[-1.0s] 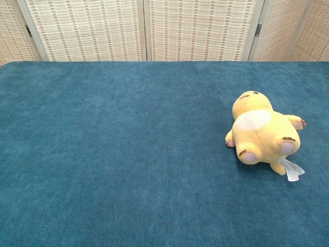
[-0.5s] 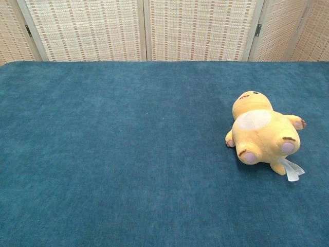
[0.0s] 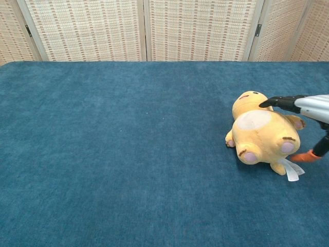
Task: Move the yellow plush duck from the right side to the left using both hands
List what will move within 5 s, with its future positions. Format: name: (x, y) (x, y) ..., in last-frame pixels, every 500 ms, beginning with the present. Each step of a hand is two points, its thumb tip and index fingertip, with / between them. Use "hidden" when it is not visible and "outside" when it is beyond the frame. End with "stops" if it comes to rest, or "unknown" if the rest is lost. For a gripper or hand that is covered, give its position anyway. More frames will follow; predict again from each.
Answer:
yellow plush duck: (262, 130) (237, 120) (150, 150) (132, 168) (132, 170) (132, 170) (132, 170) (131, 168) (82, 161) (25, 166) (10, 164)
left robot hand: outside outside outside outside outside (49, 190)/(95, 120) (90, 201)/(136, 136) (124, 196)/(156, 154) (89, 176)/(110, 145) (20, 178)/(43, 149) (0, 178)/(39, 121)
right robot hand: (291, 158)/(260, 106) (257, 136)/(232, 99) (177, 165)/(144, 125) (161, 182)/(124, 133) (170, 185)/(125, 121) outside outside outside outside outside outside

